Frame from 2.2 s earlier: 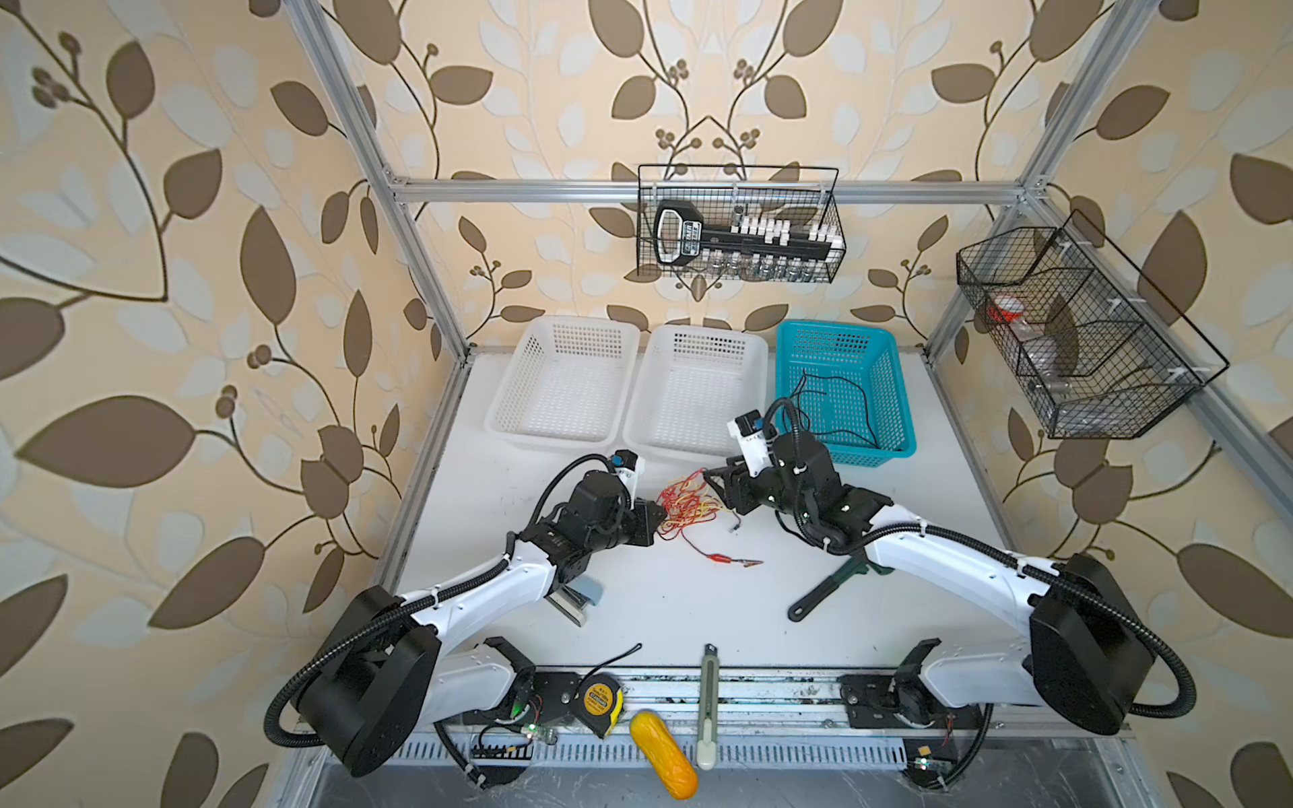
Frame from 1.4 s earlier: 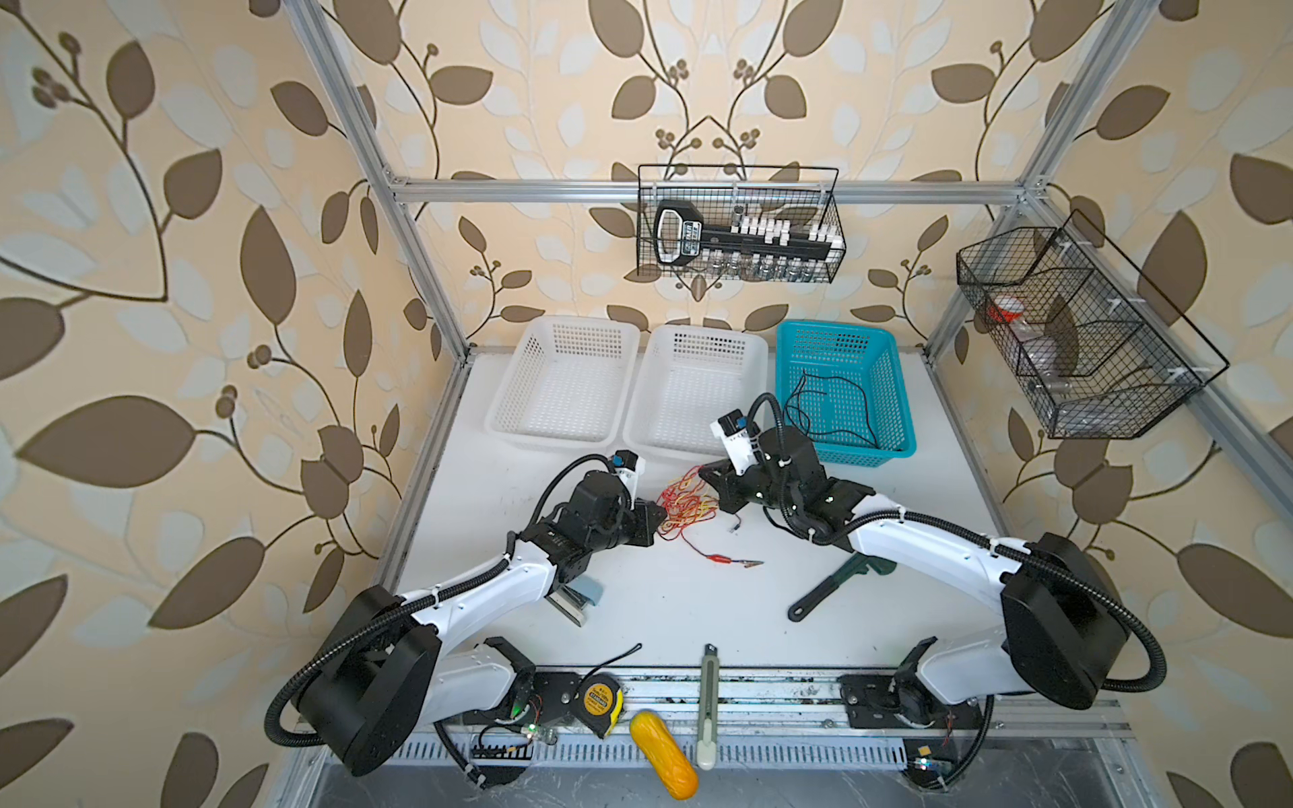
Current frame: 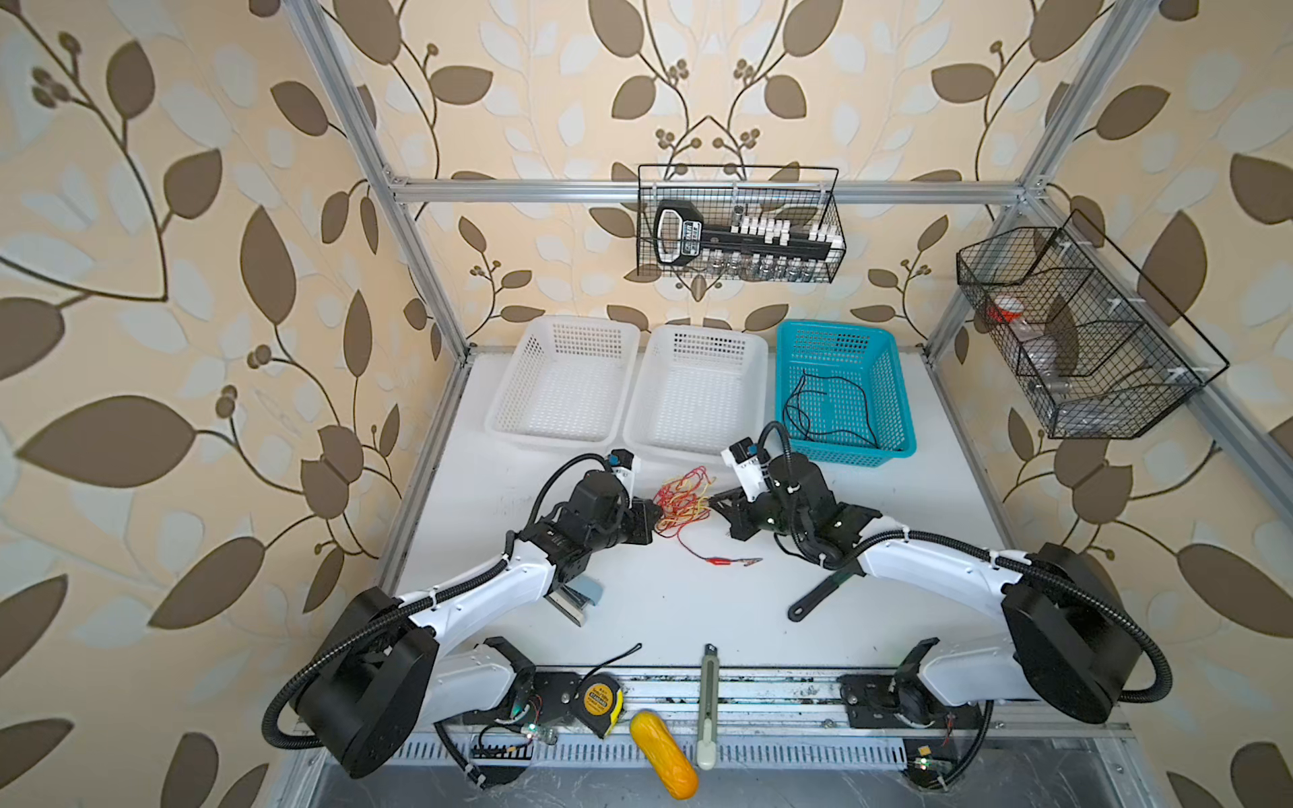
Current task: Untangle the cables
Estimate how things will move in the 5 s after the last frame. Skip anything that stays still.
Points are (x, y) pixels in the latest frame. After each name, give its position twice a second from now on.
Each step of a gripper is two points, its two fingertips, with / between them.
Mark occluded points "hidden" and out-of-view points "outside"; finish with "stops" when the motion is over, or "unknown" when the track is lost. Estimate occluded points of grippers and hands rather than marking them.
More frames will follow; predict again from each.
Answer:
red cable: (689, 509) (683, 501) (697, 499) (718, 501) (727, 498) (714, 497) (695, 503) (689, 504) (678, 503) stops
yellow cable: (685, 505) (680, 497) (704, 493) (739, 494) (754, 489) (744, 497) (712, 506) (699, 503) (693, 506) stops
yellow cable: (687, 507) (687, 501) (714, 497) (749, 498) (765, 493) (755, 501) (722, 507) (708, 503) (701, 504) (700, 502) (717, 497)
left gripper: (663, 509)/(661, 515) (656, 504)/(654, 510) (637, 504)/(636, 510) (609, 509)/(609, 515) (602, 508)/(602, 514) (606, 506)/(606, 512) (621, 497)/(621, 517) (648, 486)/(644, 516) (679, 487)/(672, 516) (681, 493)/(677, 508) (677, 491)/(675, 499)
right gripper: (709, 499)/(713, 507) (717, 497)/(719, 504) (756, 494)/(758, 501) (799, 494)/(799, 502) (818, 489)/(817, 497) (801, 492)/(801, 499) (760, 493)/(762, 499) (744, 485)/(745, 491) (730, 486)/(732, 492) (733, 484)/(735, 490) (774, 479)/(776, 485)

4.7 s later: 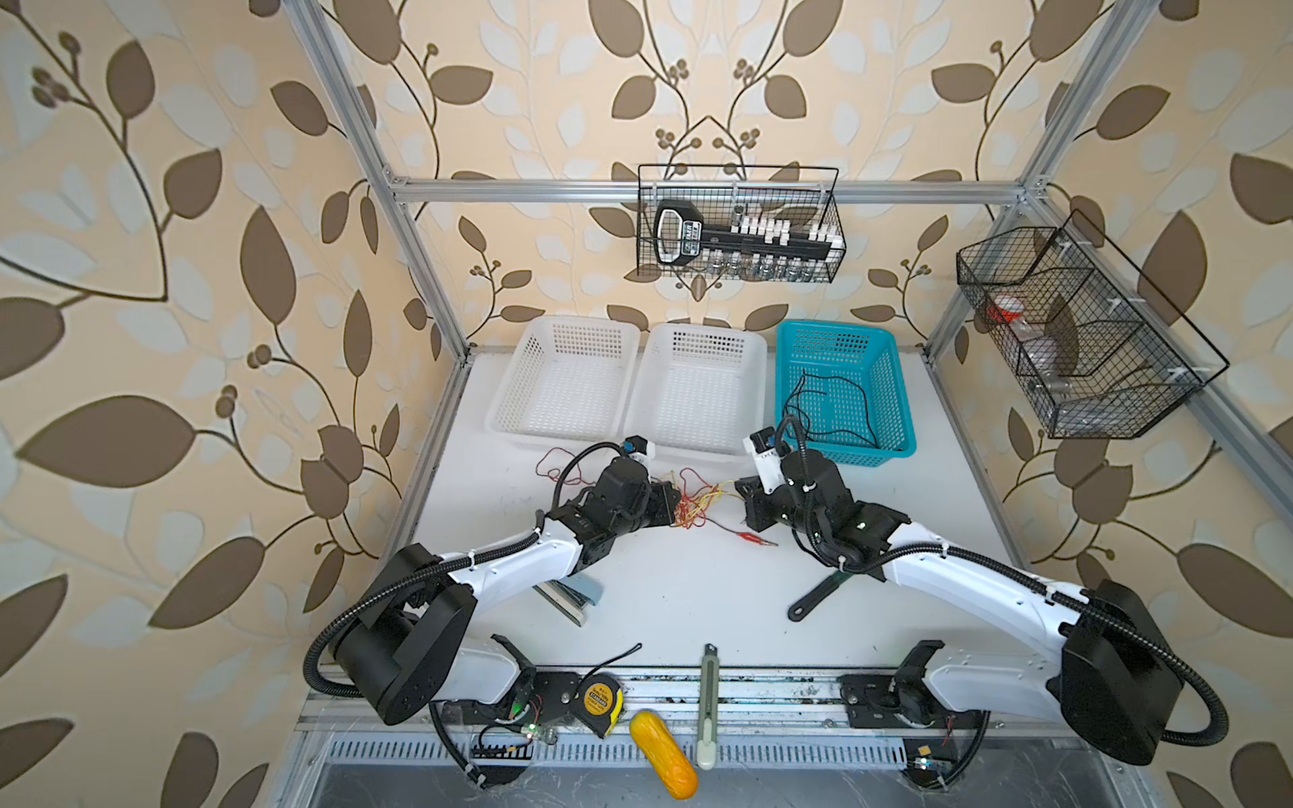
red cable: (673, 501) (685, 500) (699, 501) (693, 500) (702, 498) (701, 496) (699, 494) (697, 503) (697, 504) (704, 508) (708, 510)
yellow cable: (689, 503) (694, 495) (707, 487) (701, 492) (700, 480) (691, 476) (686, 476) (684, 487) (683, 492) (685, 503) (688, 506)
yellow cable: (701, 501) (727, 495) (752, 491) (735, 496) (753, 489) (766, 488) (764, 488) (744, 501) (735, 505) (723, 522) (722, 524)
left gripper: (679, 495)/(677, 503) (668, 493)/(666, 501) (644, 499)/(644, 507) (643, 500)/(643, 508) (627, 495)/(627, 503) (600, 493)/(600, 501) (591, 489)/(591, 497) (607, 481)/(607, 489) (610, 482)/(610, 490) (621, 476)/(620, 484) (638, 475)/(636, 482)
right gripper: (735, 483)/(737, 489) (786, 480)/(788, 487) (818, 485)/(818, 493) (787, 484)/(789, 490) (815, 489)/(816, 496) (832, 491)/(832, 499) (830, 491)/(830, 499) (803, 497)/(803, 508) (792, 490)/(795, 513) (754, 482)/(771, 508) (687, 460)/(708, 452)

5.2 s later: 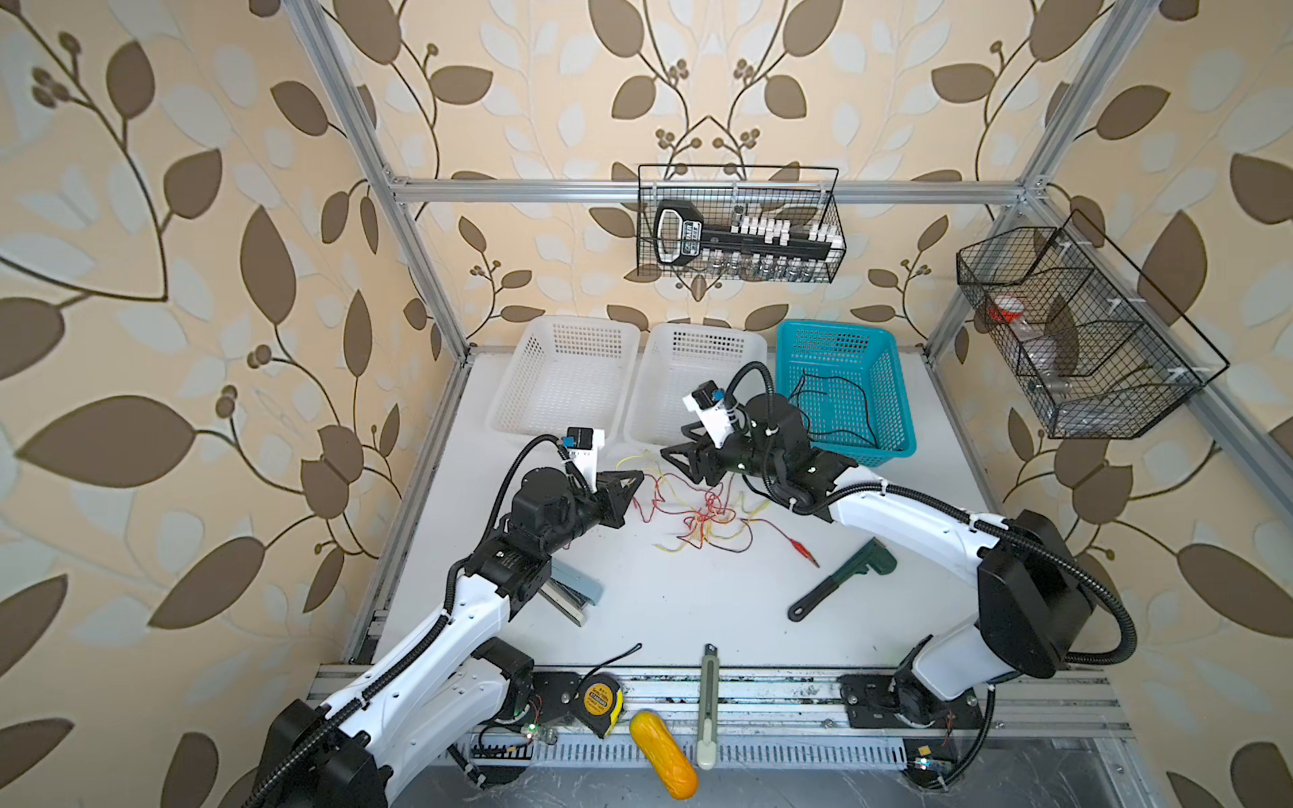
yellow cable: (689, 507) (689, 507) (689, 507) (689, 506) (696, 492) (709, 469) (735, 440) stops
yellow cable: (721, 525) (721, 525) (721, 525) (721, 525) (722, 523) (723, 518) (731, 504) stops
left gripper: (644, 475)/(642, 481) (644, 475)/(642, 482) (644, 477)/(642, 483) (644, 477)/(642, 483) (644, 475)/(640, 492) (643, 473)/(635, 506) (642, 472)/(634, 509) (647, 472)/(638, 510) (665, 483)/(653, 516) (683, 495)/(673, 521) (701, 505)/(693, 525)
right gripper: (661, 450)/(683, 430) (643, 454)/(662, 430) (640, 463)/(659, 438) (640, 461)/(651, 446) (664, 440)/(669, 433) (703, 412)/(708, 407) (749, 388)/(753, 384) (759, 383)/(763, 379) (746, 384)/(750, 380) stops

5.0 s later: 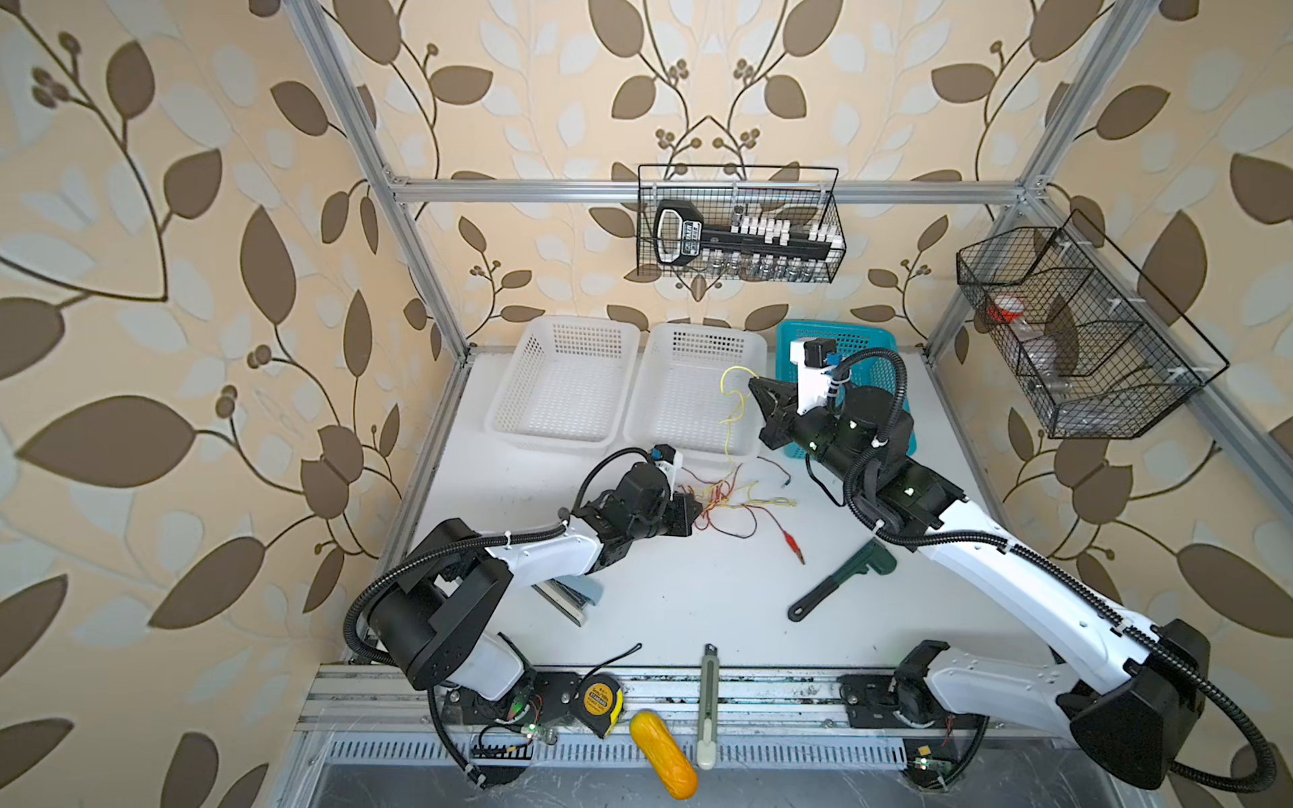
yellow cable: (735, 434) (756, 444) (774, 463) (789, 482) (786, 481) (760, 494) (735, 507) (731, 476) (738, 421) (727, 410) (718, 411)
yellow cable: (737, 499) (731, 505) (725, 507) (726, 509) (726, 509) (724, 516) stops
left gripper: (701, 505)/(693, 525) (691, 495)/(689, 503) (673, 499)/(671, 507) (668, 499)/(666, 507) (667, 499)/(666, 508) (680, 497)/(675, 520) (699, 490)/(686, 526) (694, 485)/(680, 525) (675, 481)/(666, 525) (679, 502)/(671, 540) (686, 507)/(678, 543)
right gripper: (747, 384)/(752, 380) (778, 400)/(782, 396) (804, 430)/(808, 426) (824, 470)/(827, 465) (821, 468)/(823, 462) (794, 461)/(796, 455) (769, 457)/(771, 451) (762, 428)/(764, 422) (767, 383)/(769, 378) (753, 395)/(760, 375) (752, 412)/(755, 384)

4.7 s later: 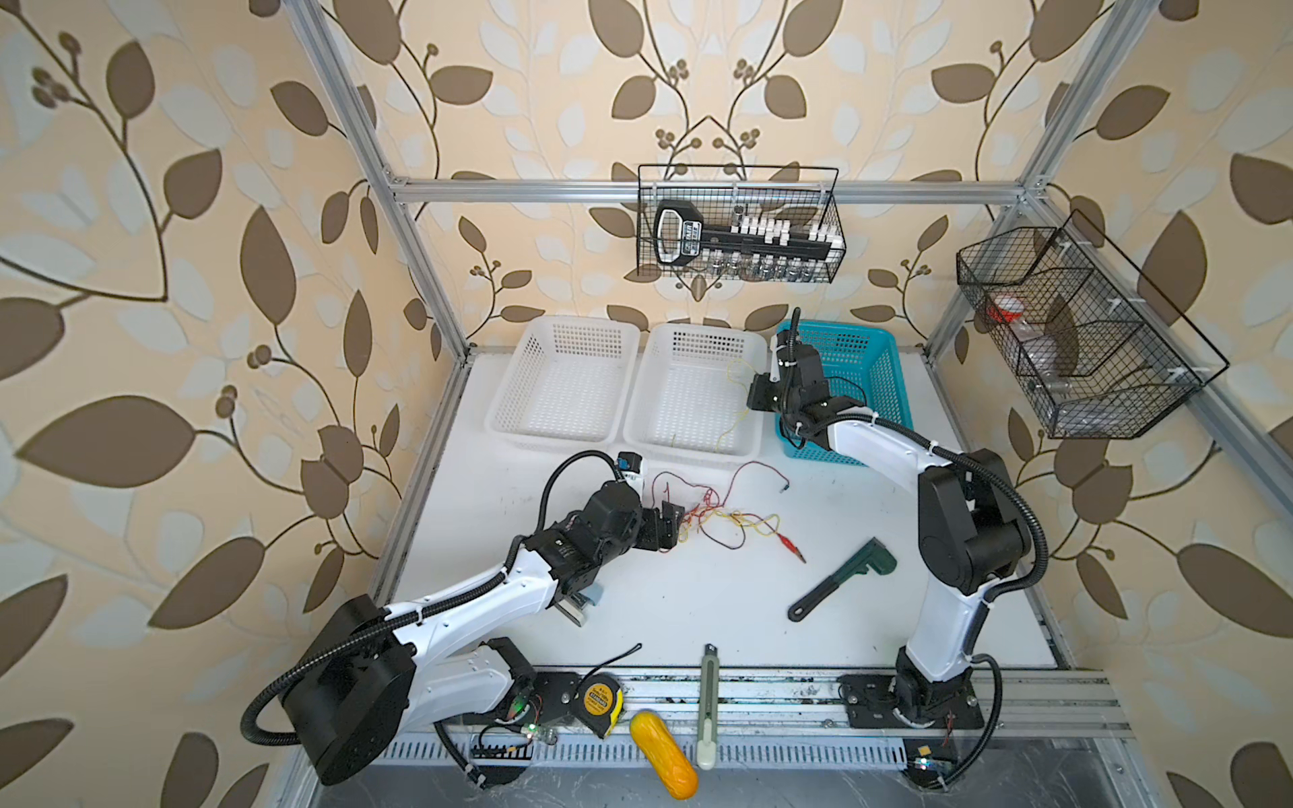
yellow cable: (723, 521) (723, 521) (723, 521) (723, 521) (723, 521) (723, 520) (722, 515) (733, 508) (750, 509) stops
left gripper: (683, 507)/(675, 543) (688, 507)/(680, 542) (693, 507)/(685, 540) (689, 509)/(683, 541) (687, 512)/(681, 544) (686, 514)/(681, 545) (680, 517)/(677, 540) (672, 519)/(670, 530) (659, 515)/(657, 523) (632, 506)/(630, 515) (621, 504)/(620, 512)
right gripper: (747, 404)/(756, 378) (756, 418)/(754, 389) (743, 489)/(728, 458) (738, 542)/(722, 514) (730, 540)/(717, 513) (727, 526)/(719, 508) (729, 507)/(726, 499) (748, 487)/(746, 481) (783, 475)/(783, 469) (805, 476)/(805, 470) (812, 481)/(812, 475)

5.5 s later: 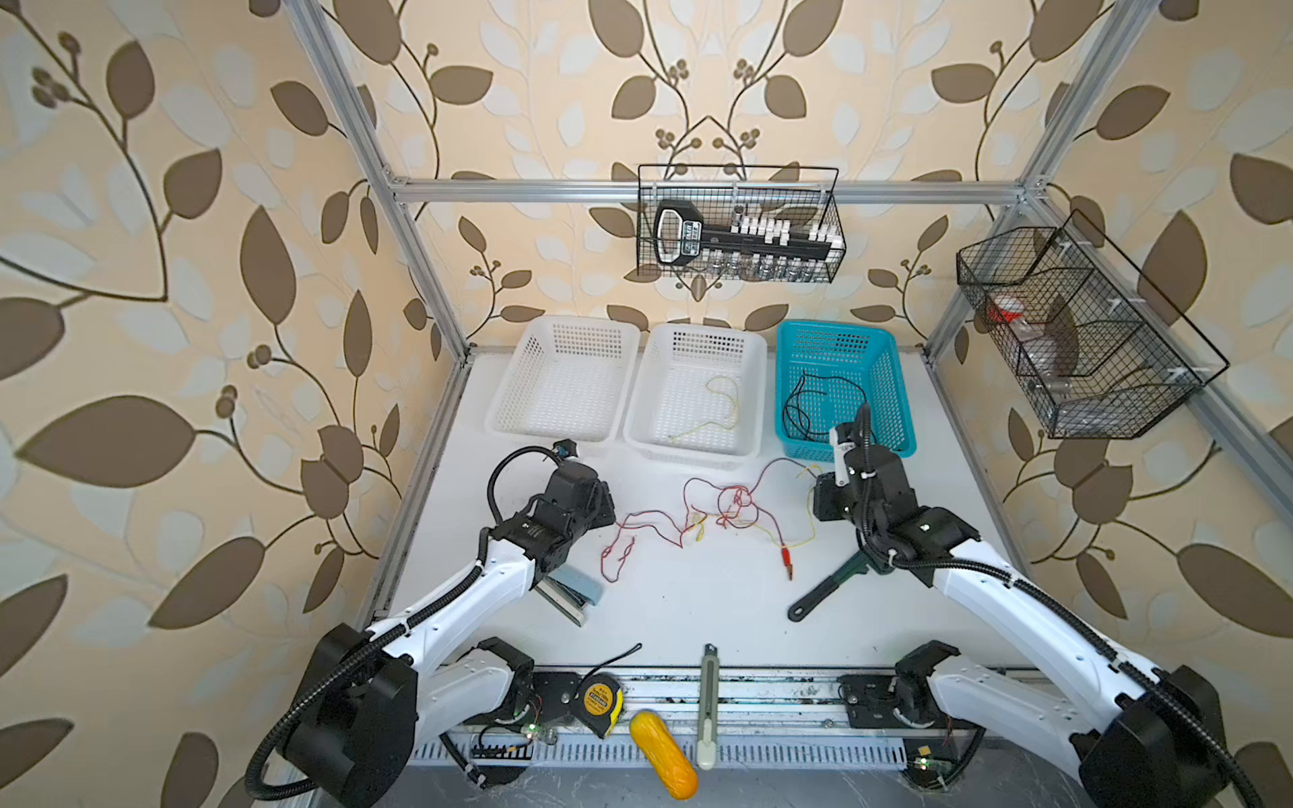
yellow cable: (743, 521) (729, 531) (722, 536) (721, 537) (721, 537) (721, 537) (721, 537) (721, 537) (721, 537) (717, 533) (711, 527)
left gripper: (610, 501)/(610, 509) (615, 491)/(615, 515) (627, 485)/(625, 516) (642, 487)/(636, 517) (653, 491)/(646, 521) (657, 493)/(651, 523) (657, 493)/(651, 523) (659, 493)/(652, 523) (662, 495)/(655, 526) (669, 494)/(661, 523) (675, 491)/(669, 517)
right gripper: (818, 487)/(818, 481) (798, 515)/(797, 492) (792, 529)/(787, 499) (786, 533)/(778, 503) (776, 540)/(763, 510) (763, 556)/(747, 527) (752, 574)/(733, 545) (759, 574)/(741, 544) (755, 574)/(741, 547) (747, 560)/(738, 542) (739, 539)/(733, 531)

